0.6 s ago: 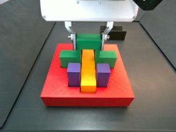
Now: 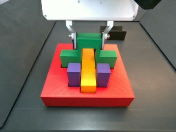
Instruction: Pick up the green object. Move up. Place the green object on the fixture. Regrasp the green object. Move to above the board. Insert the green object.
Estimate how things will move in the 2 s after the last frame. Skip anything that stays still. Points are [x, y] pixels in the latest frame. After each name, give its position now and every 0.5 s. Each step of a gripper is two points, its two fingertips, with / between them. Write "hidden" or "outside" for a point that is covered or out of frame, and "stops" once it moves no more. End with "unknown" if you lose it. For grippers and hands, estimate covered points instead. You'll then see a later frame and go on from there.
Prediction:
green arch block: [89, 50] [87, 51] [88, 51] [88, 56] [89, 60]
gripper: [96, 47]/[82, 47] [95, 48]/[81, 48] [95, 48]/[82, 48] [96, 58]/[83, 57] [95, 60]/[82, 60]

